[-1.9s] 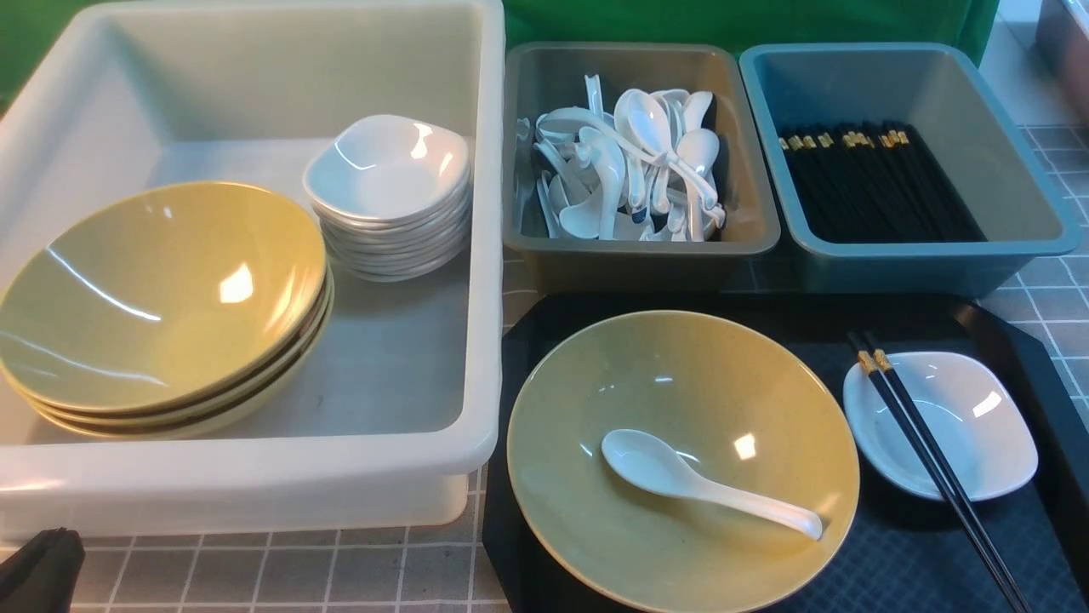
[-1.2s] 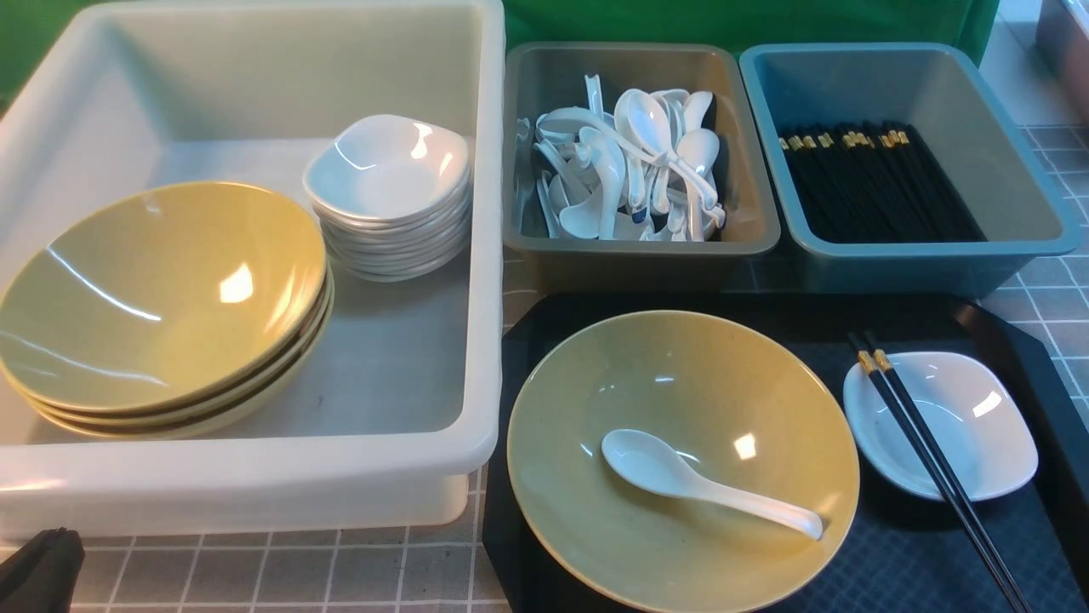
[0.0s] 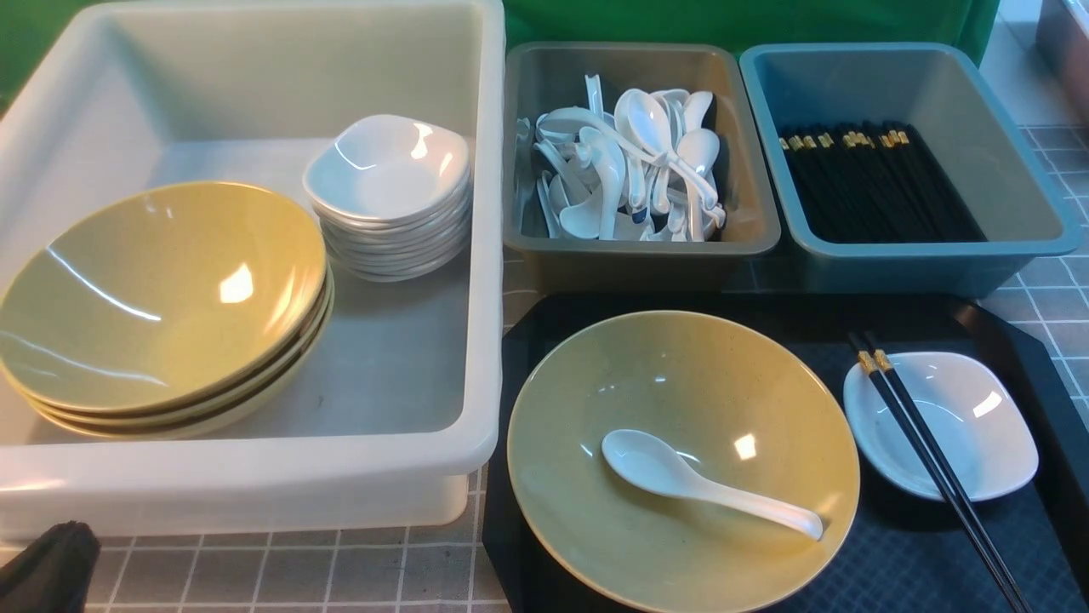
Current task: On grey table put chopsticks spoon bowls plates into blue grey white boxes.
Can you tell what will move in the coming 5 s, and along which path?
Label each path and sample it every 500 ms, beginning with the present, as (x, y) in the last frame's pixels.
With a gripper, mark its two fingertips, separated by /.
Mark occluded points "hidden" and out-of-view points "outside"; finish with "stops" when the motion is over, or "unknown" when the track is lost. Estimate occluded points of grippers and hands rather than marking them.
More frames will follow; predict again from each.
pair of black chopsticks: (941, 472) (941, 472) (941, 472) (941, 472) (941, 472) (941, 472) (945, 474) (948, 475) (951, 475) (963, 351) (906, 155)
robot's left gripper: (106, 535)/(106, 535) (109, 484)/(109, 484) (153, 430)/(154, 430) (385, 434)/(385, 435) (506, 480)/(506, 480) (504, 457)/(504, 457) (507, 447)/(507, 448) (507, 447)/(507, 448) (507, 447)/(507, 448) (551, 378)/(551, 378) (620, 190)/(620, 190)
robot's right gripper: outside outside outside (1004, 412)/(1007, 410) (884, 419)/(946, 393) (876, 426)/(913, 411) (885, 420)/(908, 413) (879, 422)/(913, 412) (889, 419)/(904, 414) (912, 248)/(928, 243) (876, 29)/(891, 29)

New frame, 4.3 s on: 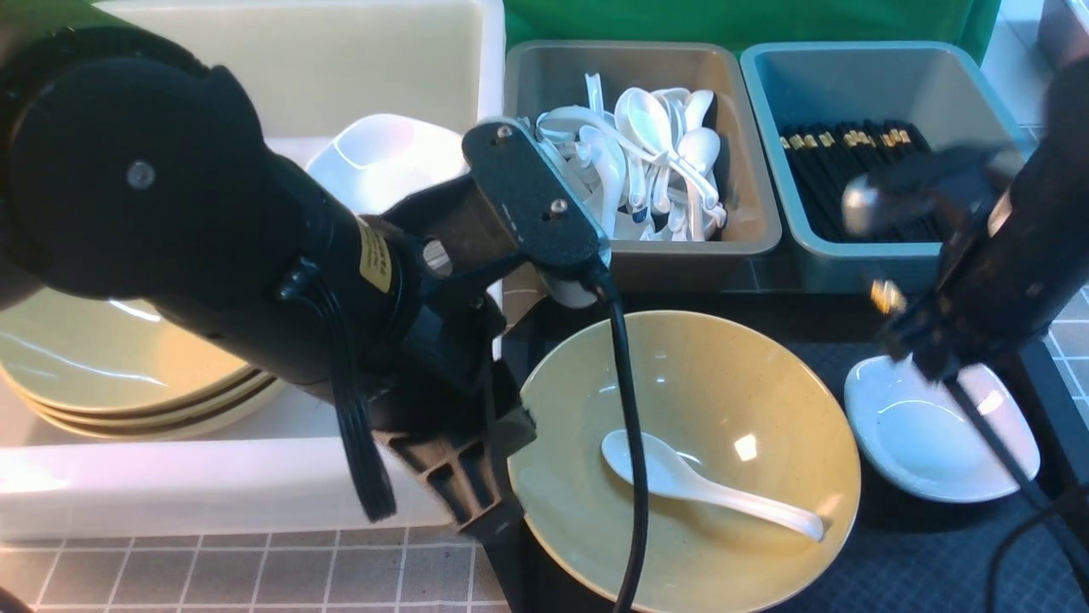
pair of black chopsticks: (985, 429) (929, 233) (891, 148) (888, 183) stops
white soup spoon: (704, 484) (704, 484) (704, 484) (704, 484) (704, 484) (704, 484) (697, 274) (681, 110) (630, 131) stops
robot's left gripper: (511, 442)/(511, 442) (597, 258)/(598, 258) (591, 191)/(591, 191) (466, 240)/(466, 240) (384, 429)/(384, 429) (396, 448)/(396, 448) (398, 453)/(398, 453) (497, 230)/(497, 230) (545, 255)/(550, 259) (547, 284)/(592, 334) (585, 350)/(624, 397)
robot's right gripper: (910, 362)/(925, 357) (891, 97)/(907, 94) (853, 107)/(867, 107) (791, 88)/(832, 82) (695, 435)/(719, 391) (702, 533)/(722, 487) (701, 413)/(710, 399) (684, 100)/(698, 92) (631, 125)/(683, 111) (677, 56)/(742, 24) (812, 177)/(881, 136)

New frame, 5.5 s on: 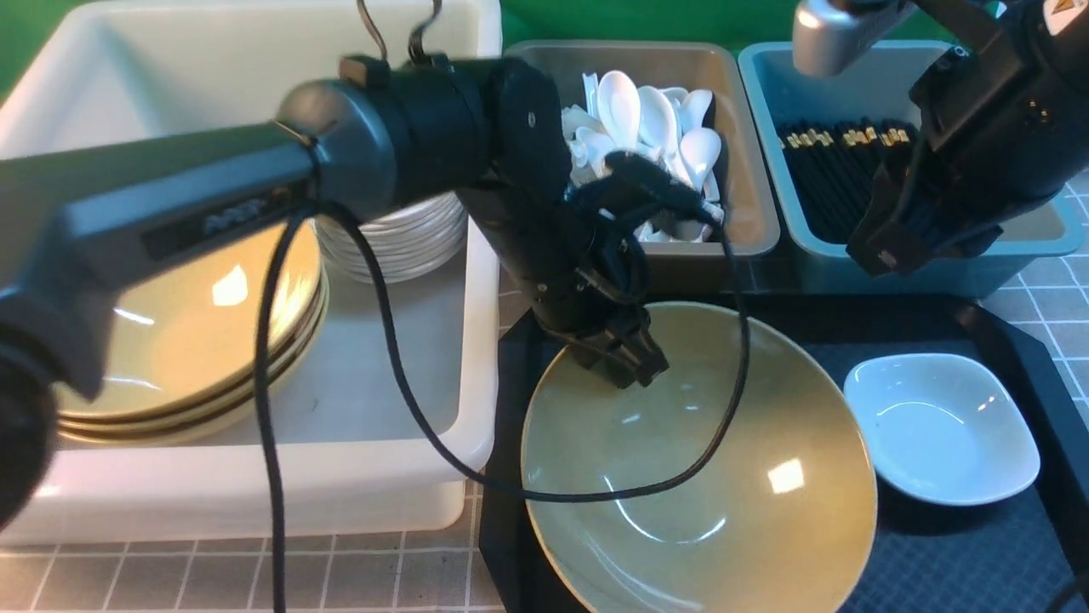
large yellow bowl: (699, 468) (470, 278) (161, 203) (152, 283) stops
small white dish: (941, 426) (941, 426) (941, 426) (941, 426) (941, 426) (944, 427) (953, 432) (932, 418) (607, 78) (443, 76) (367, 151)
robot's left gripper: (620, 373)/(624, 377) (392, 81)/(394, 82) outside outside/(19, 244) (284, 127)/(350, 152) (768, 373)/(817, 418) (862, 404)/(912, 431) (882, 371)/(884, 372) outside (246, 55)/(248, 55) (318, 140)/(329, 143)
robot's right gripper: (846, 242)/(869, 223) (706, 219)/(707, 219) (650, 231)/(650, 231) (651, 230)/(651, 230) (865, 279)/(866, 278) outside outside outside (967, 325)/(969, 323) (674, 271)/(676, 268) (620, 251)/(622, 248)

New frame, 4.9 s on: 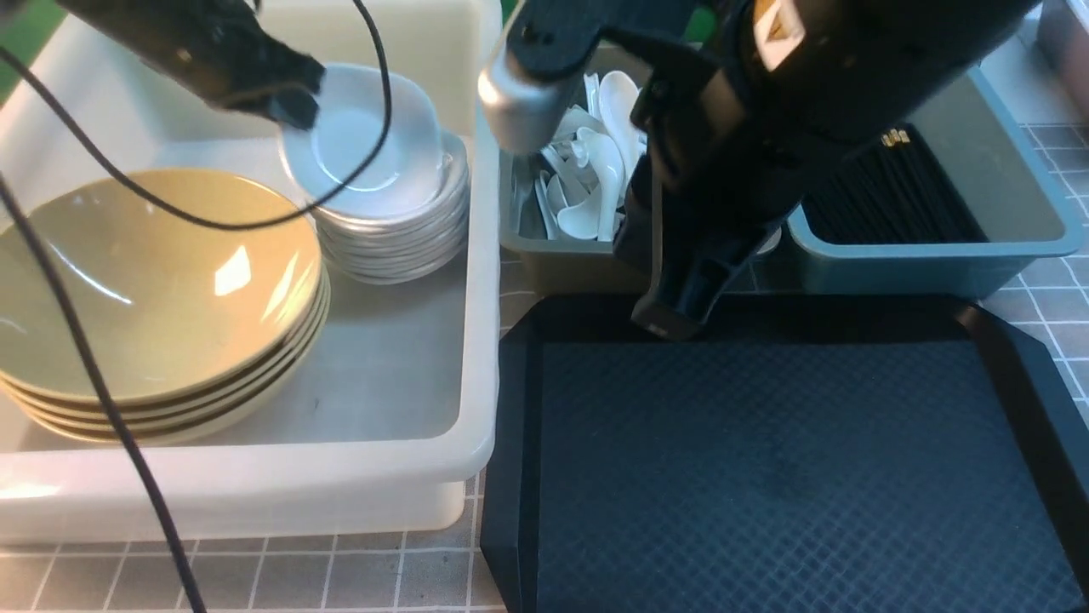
small white dish: (359, 143) (380, 165) stops
robot's left gripper: (312, 123)/(315, 123) (299, 124)/(352, 139) outside outside (11, 441)/(11, 441) (49, 494)/(50, 494) (50, 495)/(50, 495) (50, 496)/(50, 496) (51, 499)/(51, 499) (53, 506)/(53, 506) (59, 507)/(60, 507)
robot's right gripper: (615, 243)/(617, 240) (653, 248)/(655, 246) (758, 41)/(761, 38) (892, 157)/(895, 154) (999, 352)/(1002, 348) (989, 371)/(994, 364) (984, 377)/(990, 369) outside outside stops

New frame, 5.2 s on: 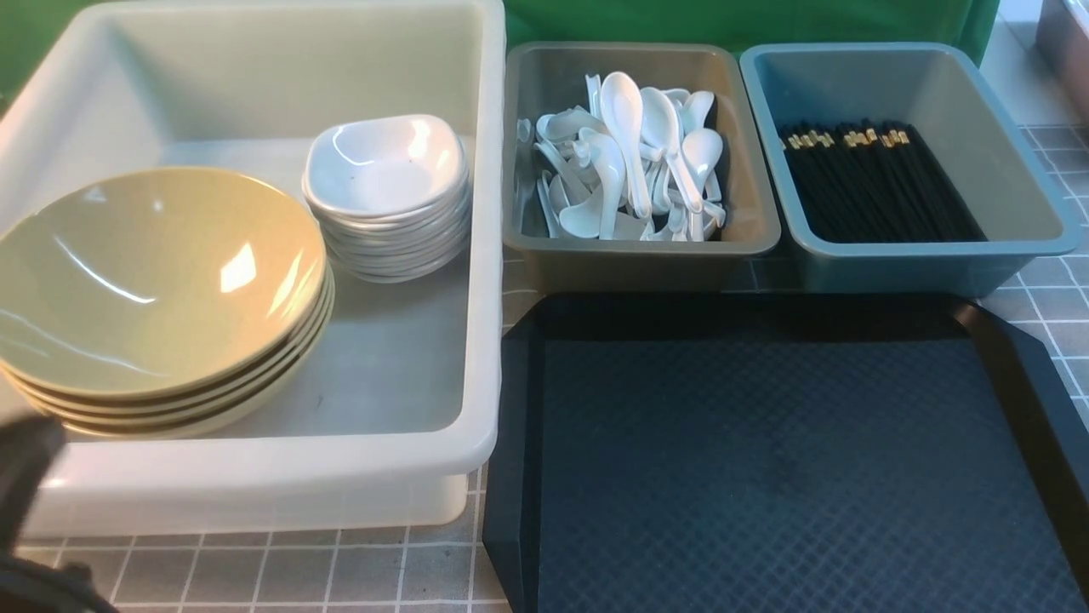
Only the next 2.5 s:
robot's left gripper: (54, 450)/(54, 450) (38, 517)/(38, 517) (65, 555)/(65, 555) stops

